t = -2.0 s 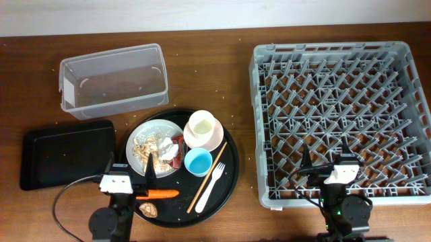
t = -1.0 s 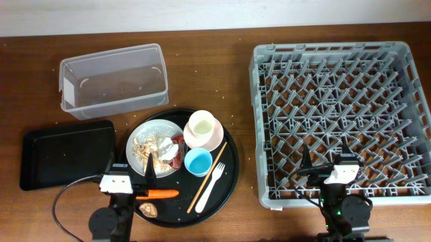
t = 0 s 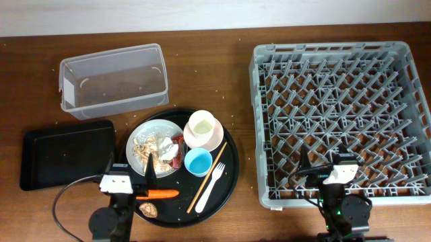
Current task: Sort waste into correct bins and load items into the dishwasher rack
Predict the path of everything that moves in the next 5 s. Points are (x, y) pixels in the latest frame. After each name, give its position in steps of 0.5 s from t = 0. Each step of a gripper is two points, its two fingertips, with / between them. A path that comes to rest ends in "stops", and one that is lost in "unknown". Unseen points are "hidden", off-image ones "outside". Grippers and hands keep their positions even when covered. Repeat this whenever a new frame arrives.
crumpled white napkin: (168, 149) (168, 149) (168, 149) (168, 149) (168, 149) (169, 149) (167, 144) (156, 106) hidden (148, 66) (148, 66)
robot's left gripper: (113, 153)/(149, 154) (111, 160)/(148, 161) (133, 157)/(165, 155) (149, 161)/(167, 158) (160, 160)/(173, 160) (163, 160)/(167, 160) (165, 160)/(165, 160) (155, 129)/(155, 129) (128, 76)/(146, 77) (145, 122)/(159, 122) (160, 166)/(175, 165)
robot's right gripper: (304, 146)/(339, 145) (308, 153)/(345, 152) (303, 152)/(339, 152) (300, 155)/(336, 155) stops

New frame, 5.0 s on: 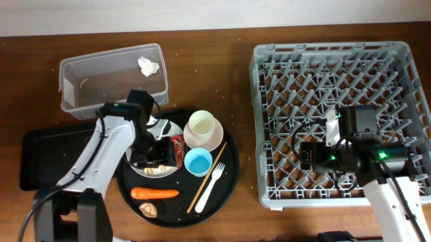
red wrapper: (176, 151) (177, 151) (178, 149) (176, 148) (177, 148) (177, 146) (174, 139) (171, 131) (137, 70) (140, 91) (137, 97)
robot's left gripper: (160, 166)/(175, 165) (166, 166)/(176, 163) (171, 165)/(171, 165) (165, 141)/(165, 141) (161, 160)/(171, 158) (167, 159)/(175, 157) (174, 159)/(175, 159) (168, 142)/(168, 142) (137, 83)/(137, 83) (129, 91)/(146, 87) (153, 120)/(172, 118)

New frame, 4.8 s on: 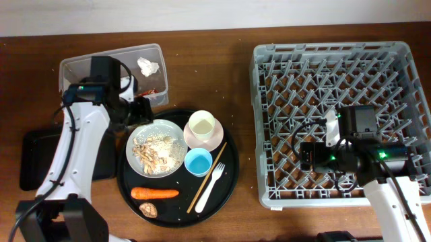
cream cup: (202, 125) (202, 125) (205, 129) (209, 121) (234, 119) (247, 118) (249, 118) (250, 118) (253, 117) (285, 115) (357, 125)
robot's left gripper: (134, 123)/(154, 118) (181, 115)/(197, 116) (194, 126)/(195, 126) (191, 117)/(191, 117) (229, 112)/(229, 112) (239, 111)/(239, 111) (244, 115)/(244, 115) (241, 117)/(243, 118) (227, 117)/(230, 118) (209, 126)/(213, 128) (172, 123)/(179, 124)
robot's right gripper: (301, 157)/(336, 157) (301, 157)/(336, 157) (301, 157)/(336, 157) (296, 154)/(330, 154) (259, 138)/(274, 128) (257, 139)/(265, 127) (258, 137)/(264, 127) (258, 136)/(263, 128) (260, 131)/(267, 125) (281, 134)/(296, 132) (365, 133)/(384, 140)

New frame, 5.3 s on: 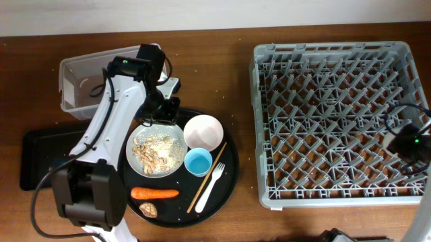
cream cup: (397, 140) (400, 158) (396, 160) (397, 160) (397, 160) hidden hidden hidden hidden hidden hidden
blue cup: (198, 162) (198, 162) (198, 162) (198, 162) (198, 162) (212, 148) (238, 124) (246, 119) (245, 121) (245, 121) (265, 111)
robot's left gripper: (168, 123)/(175, 123) (168, 122)/(175, 123) (169, 123)/(176, 123) (182, 140)/(193, 142) (182, 160)/(188, 161) (188, 147)/(188, 147) (226, 113)/(226, 113) (232, 114)/(232, 114) (232, 116)/(232, 116) (230, 113)/(232, 117) (181, 115)/(189, 117)
robot's right gripper: (395, 146)/(413, 157) (395, 153)/(416, 173) (378, 137)/(402, 164) (327, 134)/(358, 146) (324, 136)/(356, 147) (321, 136)/(353, 146) (280, 144)/(293, 127) (254, 146)/(256, 119) (253, 132)/(254, 113) (253, 132)/(254, 115) (264, 118)/(274, 108)

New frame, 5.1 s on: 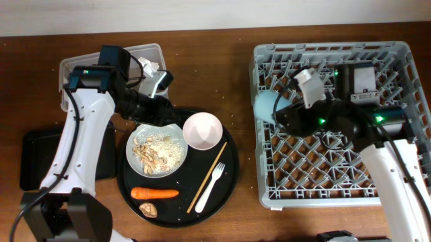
blue cup: (272, 108) (345, 113) (376, 135) (373, 142) stops
pink bowl: (203, 131) (203, 131) (203, 131) (203, 131) (203, 131) (203, 131) (203, 131) (203, 131) (203, 131) (207, 129) (230, 108)
robot's left gripper: (171, 118)/(179, 119) (168, 118)/(176, 120) (167, 118)/(176, 120) (167, 118)/(176, 120) (164, 119)/(176, 121) (192, 126)/(208, 134) (171, 134)/(190, 140) (98, 133)/(119, 125) (94, 134)/(115, 125) stops
robot's right gripper: (280, 114)/(294, 107) (379, 112)/(399, 117) (372, 130)/(390, 138) (360, 124)/(393, 140) (343, 118)/(372, 132) (302, 131)/(331, 133) (297, 132)/(326, 132) (225, 135)/(254, 121) (208, 134)/(227, 128) (219, 134)/(219, 134) (263, 94)/(263, 94)

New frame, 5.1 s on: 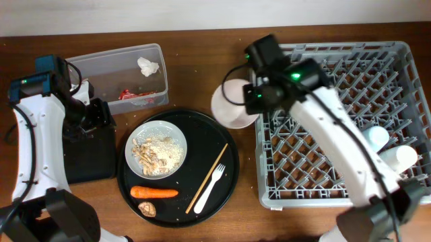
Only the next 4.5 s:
pink bowl: (235, 104) (211, 131) (208, 139) (208, 141) (211, 141) (227, 127) (246, 109) (265, 91) hidden (412, 50)
robot's right gripper: (256, 102)/(257, 102) (227, 129)/(227, 129) (218, 139)/(231, 135) (223, 140)/(230, 138) (229, 139)/(231, 139) (230, 135)/(230, 135) (230, 130)/(230, 130) (290, 86)/(290, 86) (409, 66)/(409, 66) outside

